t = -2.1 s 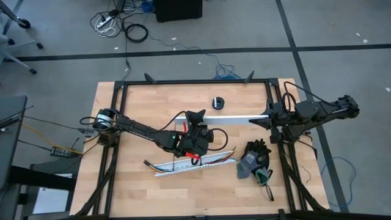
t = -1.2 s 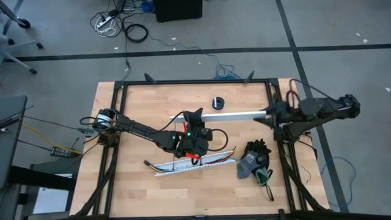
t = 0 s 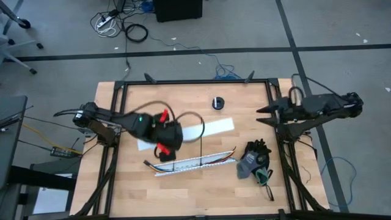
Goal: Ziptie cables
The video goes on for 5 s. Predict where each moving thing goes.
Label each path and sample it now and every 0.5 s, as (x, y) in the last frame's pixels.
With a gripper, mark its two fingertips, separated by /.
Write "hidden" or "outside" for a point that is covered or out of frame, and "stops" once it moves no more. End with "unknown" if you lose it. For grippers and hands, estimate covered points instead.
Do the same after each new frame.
white duct cover: (186, 134) (181, 159) (183, 166) (182, 164) (183, 164) (186, 164) stops
robot's left gripper: (173, 133)/(175, 142) (170, 157)/(171, 166) (172, 165)/(172, 174) (170, 163)/(172, 172) (170, 163)/(172, 173) (171, 163)/(172, 172) (157, 162)/(159, 170) (147, 169)/(148, 178) (151, 164)/(153, 173) (162, 162)/(164, 171) (163, 148)/(167, 162)
robot's right gripper: (256, 119)/(256, 112) (236, 138)/(236, 131) (232, 146)/(232, 139) (230, 148)/(229, 141) (220, 160)/(218, 153) (218, 160)/(217, 153) (219, 160)/(218, 153) (219, 158)/(218, 151) stops

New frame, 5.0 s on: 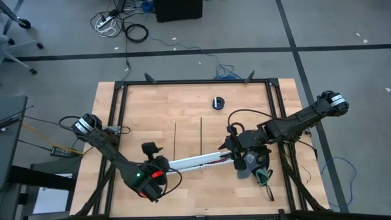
white duct cover: (188, 162) (188, 162) (188, 162) (188, 162) (188, 160) (186, 158) (180, 159) (173, 161) (166, 163) stops
robot's left gripper: (163, 148)/(167, 162) (151, 163)/(155, 177) (147, 164)/(149, 175) (151, 164)/(154, 174) (151, 163)/(153, 170) (148, 164)/(149, 172) (141, 166)/(144, 174) (148, 168)/(150, 174) (154, 162)/(154, 163) (163, 159)/(163, 160) (168, 152)/(171, 155)

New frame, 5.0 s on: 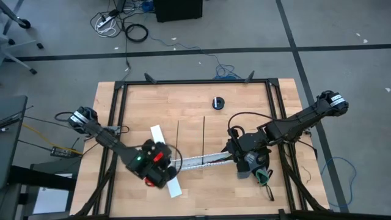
robot's left gripper: (169, 153)/(171, 156) (164, 150)/(171, 153) (172, 147)/(179, 151) (181, 150)/(184, 159) (171, 148)/(164, 152) (164, 150)/(156, 154) (168, 148)/(157, 154) (168, 149)/(156, 155) (170, 152)/(158, 157) stops
robot's right gripper: (223, 160)/(221, 153) (227, 153)/(226, 146) (230, 151)/(228, 145) (229, 150)/(228, 144) (227, 146)/(228, 140) stops

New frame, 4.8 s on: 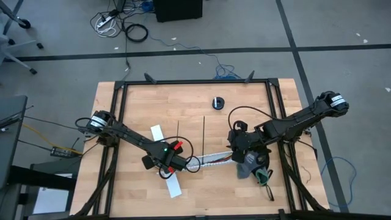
robot's left gripper: (169, 152)/(159, 156) (168, 152)/(159, 156) (166, 148)/(160, 156) (159, 157)/(160, 167) (163, 161)/(164, 171) stops
robot's right gripper: (226, 146)/(227, 140) (226, 146)/(227, 140) (226, 146)/(227, 140) (227, 147)/(227, 140) (225, 150)/(225, 143) (225, 151)/(225, 144) (225, 152)/(224, 145) (224, 151)/(224, 144) (224, 152)/(223, 145) (217, 154)/(216, 149) (208, 159)/(208, 159)

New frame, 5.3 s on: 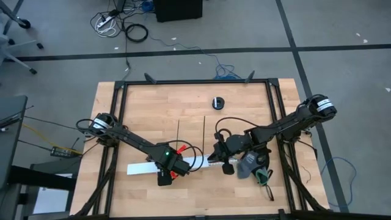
robot's left gripper: (163, 162)/(164, 171) (163, 162)/(164, 172) (162, 163)/(164, 173) (162, 163)/(163, 173) (160, 166)/(162, 175) (161, 165)/(163, 175) (160, 164)/(162, 174) (158, 166)/(160, 175) stops

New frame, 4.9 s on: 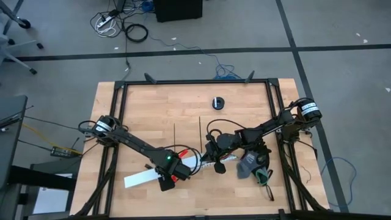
robot's right gripper: (200, 160)/(200, 160) (200, 161)/(200, 161) (200, 161)/(200, 161) (200, 162)/(200, 162) (199, 163)/(199, 163) (200, 167)/(200, 167) (209, 182)/(209, 182) (209, 171)/(209, 171) (207, 167)/(207, 167) stops

